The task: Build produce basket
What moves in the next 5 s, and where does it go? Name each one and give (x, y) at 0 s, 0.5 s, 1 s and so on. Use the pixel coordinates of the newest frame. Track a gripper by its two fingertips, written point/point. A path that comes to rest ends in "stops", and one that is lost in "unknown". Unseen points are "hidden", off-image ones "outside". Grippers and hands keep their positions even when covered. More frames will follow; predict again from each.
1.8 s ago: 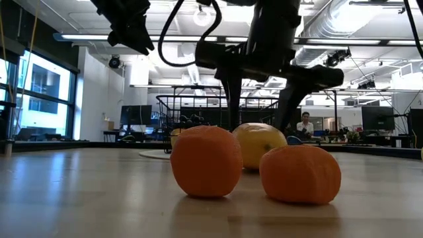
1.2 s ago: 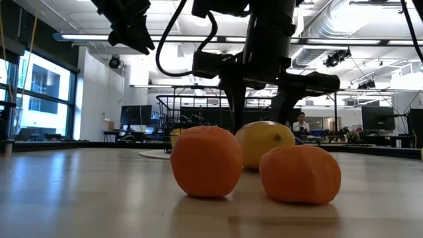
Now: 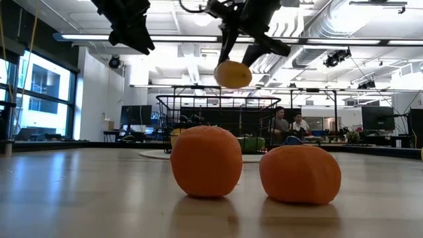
yellow-orange mango: (233, 75) (240, 86) (241, 100) (242, 114) (243, 128) (241, 129) stops
robot's left gripper: (148, 54)/(153, 50) (148, 54)/(153, 50) (147, 55)/(153, 51) (147, 55)/(153, 51) (147, 55)/(153, 51) (147, 55)/(153, 51) (148, 54)/(154, 49) (157, 44)/(160, 30) (159, 5)/outside outside (191, 7)/outside
robot's right gripper: (222, 68)/(236, 75) (233, 81)/(239, 82) (235, 105)/(235, 103) (238, 121)/(237, 119) (239, 121)/(238, 117) (237, 103)/(242, 102) (236, 71)/(248, 77) (239, 57)/(259, 67) (278, 57)/(305, 64) (306, 40)/(337, 50) (346, 19)/(383, 32)

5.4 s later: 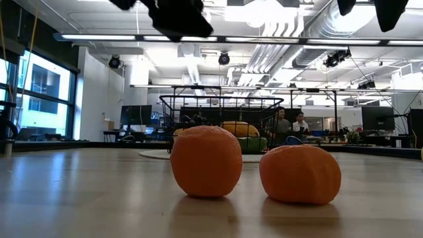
round orange: (206, 161) (206, 161) (206, 161) (207, 162) (192, 130) (216, 61) (224, 56) (218, 75) (206, 98) (194, 121) (192, 127)
robot's left gripper: (222, 45)/(201, 23) (237, 108)/(214, 99) (242, 149)/(216, 153) (243, 162)/(226, 168) (222, 151)/(214, 153) (233, 59)/(229, 57) (227, 58)/(227, 57) (214, 74)/(216, 74) (201, 100)/(202, 100) (194, 118)/(196, 119) (193, 118)/(196, 119)
robot's right gripper: (349, 17)/(387, 30) (349, 17)/(387, 30) (348, 18)/(387, 30) (348, 18)/(388, 30) (346, 19)/(386, 31) (330, 31)/(369, 39) (324, 38)/(362, 44) (319, 53)/(351, 53) (308, 68)/(328, 66) (306, 73)/(323, 69) (318, 64)/(343, 62)

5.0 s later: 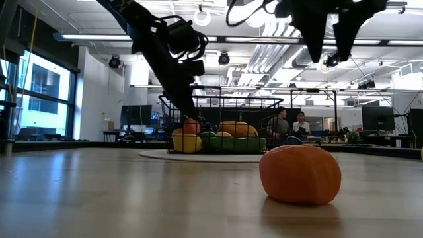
yellow lemon: hidden hidden hidden hidden hidden hidden hidden (371, 76) (285, 58) (254, 61) (249, 79)
robot's left gripper: (193, 118)/(196, 119) (193, 109)/(195, 112) (192, 82)/(195, 83) (189, 58)/(192, 57) (189, 58)/(192, 57) (189, 58)/(192, 57) (189, 59)/(192, 57) (185, 64)/(189, 60) stops
robot's right gripper: (318, 64)/(343, 62) (362, 48)/(404, 44) outside outside outside outside outside (358, 81)/(380, 85) (276, 55)/(287, 60) (248, 64)/(254, 69) (251, 79)/(254, 83)

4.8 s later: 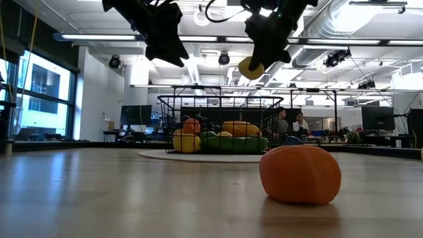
yellow lemon: (251, 68) (247, 95) (252, 119) (257, 134) (258, 136) (258, 136) (258, 136) (258, 136) (258, 136) (258, 136) hidden
robot's left gripper: (183, 66)/(188, 61) (183, 66)/(188, 61) (185, 65)/(190, 58) (188, 61)/(193, 51) (192, 55)/(197, 41) (198, 31)/(199, 8) (214, 11)/outside (247, 36)/(246, 2) (276, 93)/(282, 75) (293, 138)/(303, 135) (299, 170)/(312, 179)
robot's right gripper: (251, 71)/(255, 75) (249, 98)/(251, 101) (255, 114)/(257, 118) (258, 115)/(261, 120) (252, 93)/(259, 100) (249, 66)/(261, 76) (248, 55)/(264, 67) (249, 55)/(266, 67) stops

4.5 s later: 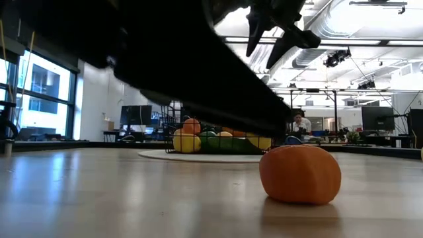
squat mandarin orange: (300, 175) (300, 172) (300, 170) (286, 147) (265, 110) (243, 73) (219, 93) (194, 113) (179, 125) (176, 126) (174, 127)
robot's left gripper: (293, 138)/(303, 135) (299, 170)/(312, 179) (304, 165)/(314, 170) (303, 164)/(306, 164) (281, 112)/(283, 110) (246, 72)/(247, 70) (201, 93)/(203, 93) (189, 102)/(189, 102) (187, 103)/(189, 103) (185, 103)/(188, 104) (189, 97)/(191, 99)
robot's right gripper: (249, 57)/(266, 68) (250, 58)/(267, 68) (251, 58)/(268, 68) (252, 59)/(269, 69) (258, 44)/(273, 54) (263, 38)/(277, 48) (273, 45)/(287, 53) (299, 54)/(312, 59) (310, 44)/(327, 51) (333, 36)/(357, 42) (383, 56)/(413, 52)

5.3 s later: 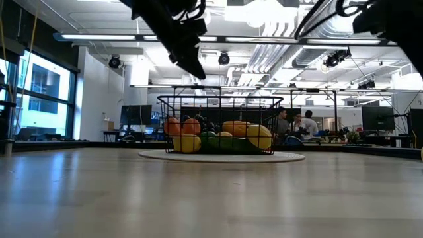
yellow corn cob: hidden hidden hidden hidden (387, 117) (315, 74) (263, 50) (248, 68) (238, 93) (233, 106) (237, 112)
robot's left gripper: (200, 80)/(203, 81) (203, 73)/(206, 74) (202, 74)/(205, 74) (202, 74)/(205, 74) (200, 75)/(205, 75) (198, 77)/(203, 76) (185, 76)/(191, 75) (176, 73)/(183, 72) (174, 74)/(180, 73) stops
robot's right gripper: outside outside outside outside (373, 113)/(386, 117) (295, 55)/(302, 58) (258, 56)/(262, 57) (250, 71)/(255, 71) (242, 105)/(243, 104) (246, 114)/(245, 113) (248, 121)/(247, 120)

